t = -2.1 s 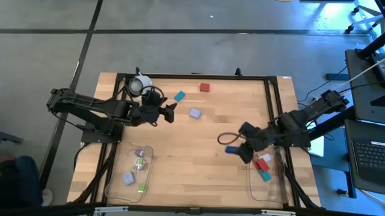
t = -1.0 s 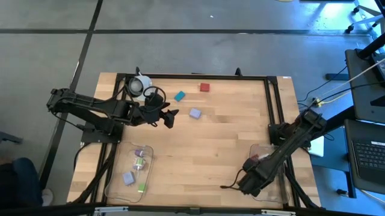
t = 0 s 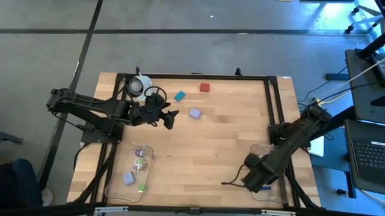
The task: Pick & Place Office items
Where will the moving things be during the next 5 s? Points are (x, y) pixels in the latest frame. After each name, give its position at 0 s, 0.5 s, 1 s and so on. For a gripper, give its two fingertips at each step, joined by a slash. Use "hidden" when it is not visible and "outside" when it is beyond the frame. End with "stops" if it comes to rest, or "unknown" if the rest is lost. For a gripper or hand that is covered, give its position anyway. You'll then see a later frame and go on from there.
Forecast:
lavender block: (195, 113) (195, 113) (195, 113) (196, 113) (199, 111) (205, 102) (203, 90) (202, 93) (197, 100) hidden hidden
robot's left gripper: (171, 104)/(179, 111) (191, 114)/(196, 124) (194, 108)/(194, 118) (197, 109)/(197, 119) (197, 112)/(198, 119) (208, 100)/(210, 107) (203, 85)/(208, 94) (203, 89)/(208, 98) (196, 97)/(202, 104) (169, 122)/(176, 127) (132, 144)/(140, 149)
robot's right gripper: (259, 179)/(268, 169) (249, 151)/(258, 143) (246, 126)/(255, 117) (246, 118)/(255, 109) (246, 115)/(255, 107) (241, 109)/(251, 101) (240, 101)/(252, 95) (240, 105)/(251, 97) (238, 125)/(247, 117) (236, 129)/(243, 121) (235, 129)/(243, 121)

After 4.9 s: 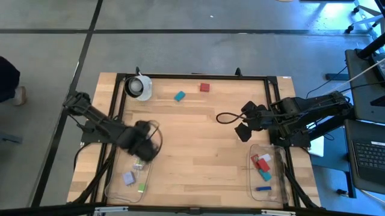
robot's left gripper: (140, 137)/(148, 141) (131, 149)/(139, 153) (130, 154)/(138, 158) (127, 169)/(135, 172) (125, 179)/(135, 181) (125, 181)/(137, 183) (134, 170)/(146, 170) (160, 135)/(169, 132) (164, 119)/(173, 114) (184, 93)/(191, 91) (191, 85)/(195, 92)

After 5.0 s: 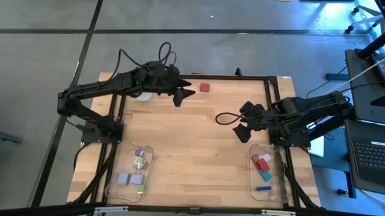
teal eraser: hidden hidden (179, 96) (179, 96) (179, 96) (180, 95) hidden (197, 79) (201, 81) (205, 89) (206, 88)
robot's left gripper: (191, 85)/(195, 92) (191, 81)/(195, 90) (182, 79)/(189, 85) (180, 89)/(188, 95) (176, 94)/(184, 99) (177, 95)/(181, 98) (187, 90)/(190, 93) (197, 77)/(200, 83) (199, 77)/(202, 83) (206, 83)/(209, 90) (206, 84)/(208, 91)
robot's right gripper: (233, 129)/(241, 121) (229, 123)/(237, 115) (235, 87)/(247, 82) (232, 90)/(243, 84) (233, 89)/(245, 83) (234, 89)/(245, 83) (233, 88)/(244, 82) (232, 84)/(243, 79) (219, 79)/(228, 75) (206, 84)/(213, 80) (202, 89)/(208, 85)

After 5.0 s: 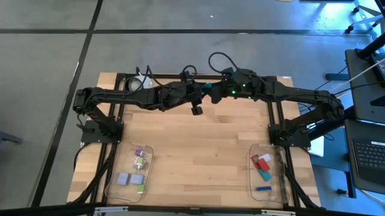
teal eraser: (206, 88) (206, 88) (210, 87) (221, 99) (237, 121) (254, 143) (259, 157) (256, 166) (253, 175) stops
robot's left gripper: (206, 84)/(208, 91) (206, 84)/(208, 91) (206, 85)/(210, 95) (193, 74)/(200, 84) (197, 87)/(202, 97) (190, 88)/(195, 97) (187, 89)/(192, 97) (187, 89)/(193, 97) (186, 86)/(192, 94) (189, 81)/(195, 88) (204, 91)/(207, 102)
robot's right gripper: (202, 89)/(208, 85) (204, 88)/(206, 87) (205, 89)/(206, 88) (221, 89)/(222, 88) (236, 113)/(238, 112) (251, 133)/(254, 133) (263, 162)/(265, 162) (262, 166)/(265, 166) (258, 170)/(266, 168) (250, 171)/(256, 167) (251, 152)/(257, 146)

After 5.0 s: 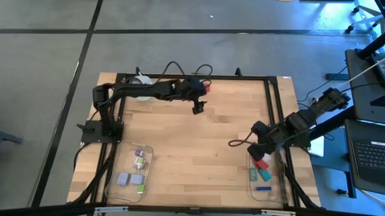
red block: (205, 88) (205, 88) (205, 88) (205, 88) (205, 88) (205, 87) (204, 86) (203, 88) (202, 80) (202, 68) (202, 64)
robot's left gripper: (204, 91)/(207, 102) (202, 84)/(206, 93) (193, 82)/(199, 90) (175, 78)/(182, 86) (170, 73)/(179, 80) (167, 68)/(176, 75) (166, 68)/(176, 76) (167, 68)/(176, 76) (167, 68)/(176, 76) (167, 70)/(177, 77) (174, 72)/(183, 78)
robot's right gripper: (251, 152)/(257, 146) (241, 125)/(248, 119) (229, 99)/(236, 93) (211, 96)/(214, 87) (205, 93)/(208, 83) (203, 91)/(207, 82) (205, 92)/(207, 83) (204, 92)/(205, 85) (203, 91)/(205, 85) (202, 71)/(206, 64) (204, 66)/(209, 57)

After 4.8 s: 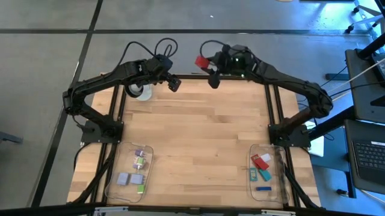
red block: (202, 62) (202, 66) (202, 70) (199, 75) (197, 78) (199, 80) (200, 83) (194, 97) (187, 111) (181, 125) hidden
robot's left gripper: (168, 70)/(177, 77) (186, 72)/(193, 80) (191, 70)/(198, 76) (194, 72)/(200, 76) (199, 75)/(203, 78) (201, 78)/(203, 80) (202, 81)/(204, 83) (202, 83)/(204, 85) (203, 86)/(204, 89) (184, 122)/(186, 126) (155, 144)/(158, 147)
robot's right gripper: (202, 68)/(206, 60) (206, 67)/(211, 58) (202, 75)/(206, 66) (199, 79)/(202, 69) (198, 83)/(201, 73) (198, 85)/(201, 74) (197, 88)/(203, 73) (210, 94)/(217, 79) (215, 109)/(222, 96) (213, 120)/(218, 106) (214, 119)/(218, 105)

